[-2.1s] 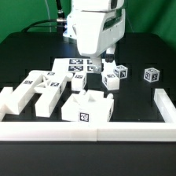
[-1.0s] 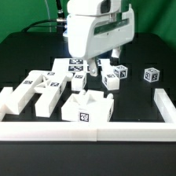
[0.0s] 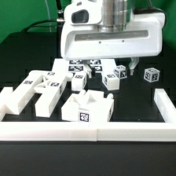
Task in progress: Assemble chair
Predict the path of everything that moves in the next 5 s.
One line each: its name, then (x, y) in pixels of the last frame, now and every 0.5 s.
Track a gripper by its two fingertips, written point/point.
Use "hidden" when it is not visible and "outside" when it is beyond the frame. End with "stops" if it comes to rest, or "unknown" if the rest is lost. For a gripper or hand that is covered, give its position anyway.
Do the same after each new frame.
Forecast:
white chair seat: (88, 107) (88, 107) (88, 107) (88, 107) (88, 107) (89, 107) (93, 108) (103, 109) (122, 112) (135, 112) (136, 113)
gripper: (95, 76)/(124, 74) (98, 78)/(128, 78) (96, 94)/(127, 94) (97, 107)/(127, 107) (100, 112)/(125, 112) (111, 112)/(115, 112) (112, 112)/(114, 112) (121, 111)/(123, 111) (141, 114)/(143, 114) (156, 113)/(157, 113) (144, 115)/(156, 114)

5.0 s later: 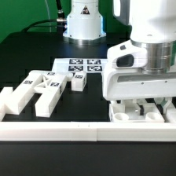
gripper: (144, 115)/(156, 114) (128, 110)/(158, 108) (118, 91)/(148, 90) (113, 84)/(141, 82) (102, 79)/(129, 76) (99, 76)/(124, 73) (100, 74)/(125, 71) (98, 77)/(121, 71) (98, 78)/(121, 72) (99, 77)/(122, 72) (99, 78)/(122, 73)

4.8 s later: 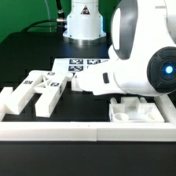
white chair leg: hidden hidden hidden hidden hidden hidden (111, 74) (113, 75) (118, 74) (126, 71) (132, 70)
gripper: (99, 78)/(122, 73) (100, 82)/(123, 78) (102, 85)/(122, 81) (107, 84)/(117, 82) (106, 76)/(116, 74) (106, 77)/(117, 75) (107, 72)/(119, 70) (107, 74)/(119, 71) (108, 76)/(121, 74) (120, 66)/(133, 65) (129, 62)/(142, 61)

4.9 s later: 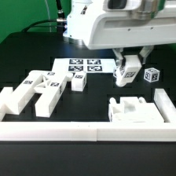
white chair seat: (135, 113) (135, 113) (135, 113) (135, 113) (135, 113) (135, 113) (136, 113) (138, 113) (139, 114) stops
white chair leg: (128, 70) (146, 66) (155, 71) (162, 76) (163, 84) (163, 94) (161, 98) (163, 100) (164, 102) stops
gripper: (122, 66)/(135, 64) (141, 60)/(155, 59) (149, 65)/(163, 64) (155, 67)/(170, 66) (157, 73)/(172, 71) (156, 84)/(171, 82) (155, 88)/(169, 87) (156, 92)/(170, 91) (157, 93)/(171, 91) (151, 94)/outside (148, 93)/outside

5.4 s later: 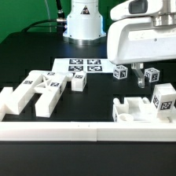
white chair seat: (140, 114) (140, 114) (140, 114) (140, 114) (139, 114) (141, 114) (143, 114) stops
gripper: (148, 86)/outside (143, 89)/(174, 85) (143, 90)/(174, 85) (144, 95)/(174, 91) (153, 94)/(168, 92) (153, 92)/(170, 93) (159, 90)/(174, 95) (162, 89)/(174, 96) (154, 86)/outside (150, 91)/outside (150, 96)/outside

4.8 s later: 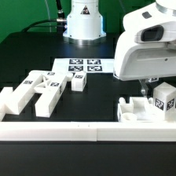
gripper: (150, 94)/outside (151, 98)/outside (159, 95)/(171, 91) (157, 94)/(172, 92) (159, 93)/(174, 95) (160, 91)/(174, 96) (164, 91)/outside (154, 89)/outside (151, 92)/outside (153, 96)/outside (152, 98)/outside

